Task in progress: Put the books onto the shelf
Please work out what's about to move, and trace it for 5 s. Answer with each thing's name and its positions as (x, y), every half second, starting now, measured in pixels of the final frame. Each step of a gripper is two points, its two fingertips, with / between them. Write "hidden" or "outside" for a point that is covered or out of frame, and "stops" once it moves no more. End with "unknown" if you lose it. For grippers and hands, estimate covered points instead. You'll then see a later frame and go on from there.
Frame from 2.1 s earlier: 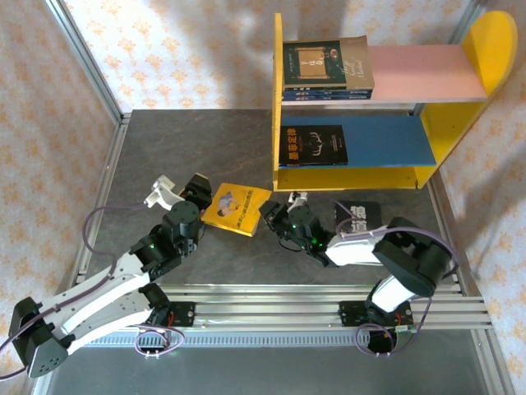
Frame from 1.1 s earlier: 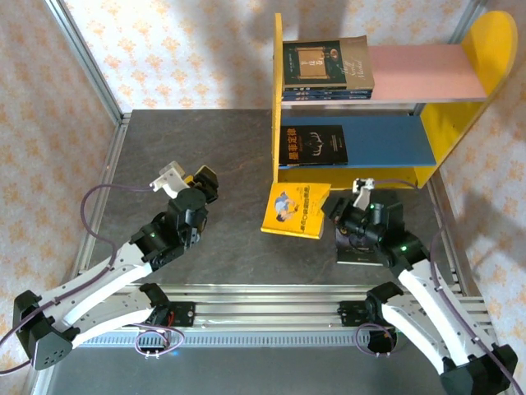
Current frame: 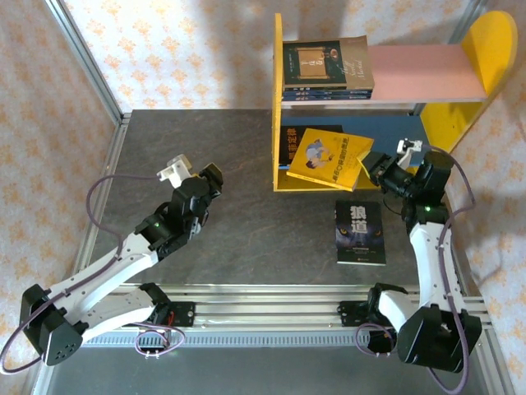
yellow book: (330, 159) (330, 148) (326, 143) (321, 143) (319, 143) (318, 143) (318, 144) (316, 143) stops
robot's left gripper: (197, 174)/(211, 166) (206, 172)/(220, 164) (209, 172)/(224, 165) stops
robot's right gripper: (359, 156)/(360, 158) (359, 141)/(359, 143) (356, 134)/(356, 137) (351, 139)/(352, 141) (349, 137)/(350, 139) (349, 139)/(351, 142) (349, 137)/(351, 140) (343, 131)/(345, 133) (341, 129)/(343, 132) (339, 135)/(346, 141) (339, 146)/(346, 149)

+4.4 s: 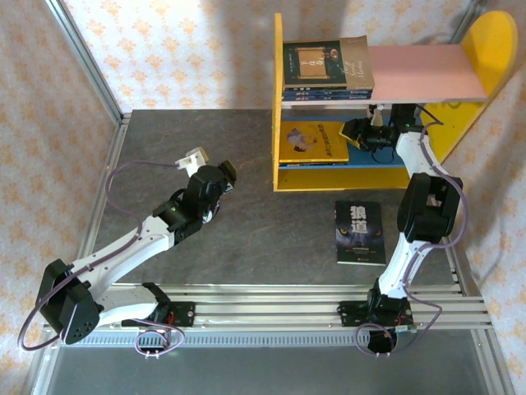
robot's left gripper: (211, 171)/(226, 164) (213, 171)/(227, 164) (211, 171)/(225, 163) (211, 171)/(225, 163) (211, 171)/(225, 163) (211, 171)/(225, 163) (213, 172)/(227, 165) (213, 172)/(228, 165) (214, 172)/(228, 165) (228, 169)/(243, 164) (262, 179)/(277, 177)
robot's right gripper: (340, 132)/(346, 138) (337, 143)/(345, 148) (342, 147)/(346, 149) (342, 147)/(346, 148) (341, 145)/(345, 146) (340, 145)/(344, 146) (335, 143)/(345, 146) (335, 149)/(348, 153) (333, 145)/(346, 150) (332, 142)/(346, 149) (339, 141)/(354, 148)

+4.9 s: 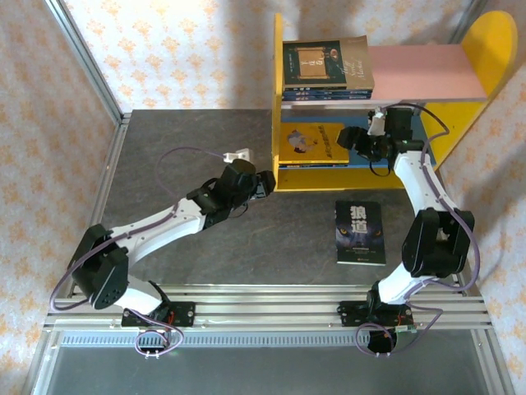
robot's left gripper: (255, 179)/(270, 176) (280, 176)/(295, 174) (291, 172)/(305, 171) (292, 172)/(306, 171) (290, 172)/(305, 171) (290, 170)/(304, 169) (284, 166)/(298, 165) (266, 157)/(282, 156) (263, 159)/(279, 158) (261, 160)/(277, 159) (249, 163)/(265, 161)
robot's right gripper: (339, 139)/(354, 147) (337, 147)/(352, 154) (335, 146)/(350, 153) (333, 147)/(347, 154) (332, 146)/(346, 153) (332, 145)/(345, 152) (332, 146)/(346, 153) (334, 151)/(348, 156) (335, 152)/(348, 156) (337, 152)/(347, 156) (339, 146)/(354, 151)

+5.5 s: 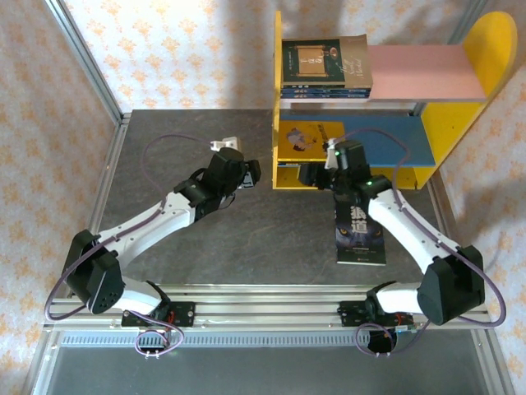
robot's left gripper: (238, 167)/(254, 165) (234, 168)/(250, 166) (232, 170)/(248, 168) (231, 170)/(247, 167) (231, 169)/(247, 167) (231, 169)/(247, 167) (231, 169)/(247, 167) (228, 168)/(244, 166) (228, 169)/(244, 166) (230, 171)/(247, 169) (234, 174)/(251, 172)
robot's right gripper: (302, 172)/(317, 174) (278, 177)/(293, 177) (273, 175)/(288, 175) (267, 167)/(283, 166) (267, 167)/(282, 166) (266, 167)/(282, 166) (266, 167)/(282, 165) (272, 162)/(290, 160) (302, 166)/(320, 166) (313, 169)/(332, 171) (331, 163)/(352, 167)

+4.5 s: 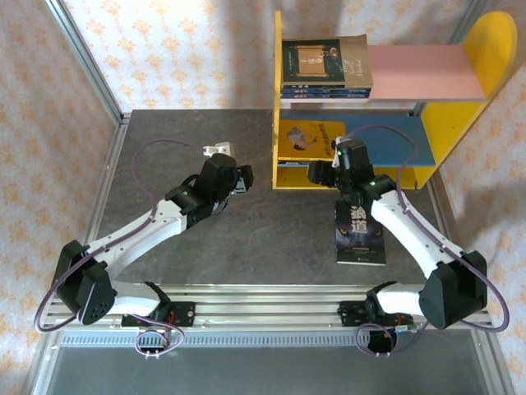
black book with wolf cover: (360, 233) (360, 233) (360, 233) (356, 232) (348, 231) (338, 231) (326, 229) (314, 225) (301, 223) (295, 222) (276, 218)
robot's left gripper: (231, 171)/(247, 169) (235, 174)/(251, 172) (240, 193)/(254, 192) (241, 197)/(255, 194) (241, 201)/(255, 198) (241, 204)/(254, 201) (248, 202)/(262, 200) (252, 206)/(265, 204) (252, 208)/(265, 207) (253, 211)/(266, 209) (253, 217)/(266, 215)
robot's right gripper: (313, 169)/(332, 171) (332, 163)/(352, 167) (338, 210)/(358, 217) (337, 227)/(360, 235) (311, 231)/(332, 235) (299, 217)/(322, 222) (338, 230)/(363, 242) (319, 229)/(341, 235) (296, 227)/(316, 228) (295, 226)/(315, 229) (285, 222)/(296, 223)

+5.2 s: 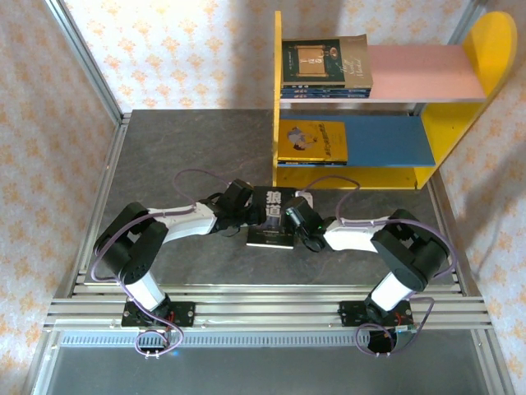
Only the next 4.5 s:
black book with wolf cover: (272, 216) (270, 215) (267, 213) (266, 210) (242, 190) (228, 174) (218, 167) (222, 178) (241, 196) (272, 221)
robot's left gripper: (251, 217)/(263, 215) (245, 219)/(258, 217) (255, 215)/(267, 212) (261, 215)/(263, 214) (247, 202)/(250, 201) (222, 174)/(224, 172) (222, 174)/(224, 172) (220, 182)/(222, 179) (209, 187)/(219, 177) (185, 180)/(198, 170)
robot's right gripper: (285, 222)/(293, 222) (280, 220)/(285, 220) (279, 220)/(285, 221) (272, 219)/(287, 220) (278, 213)/(298, 220) (263, 190)/(275, 205) (244, 181)/(252, 196) (246, 187)/(247, 190) (260, 197)/(261, 199) (304, 213)/(306, 214)

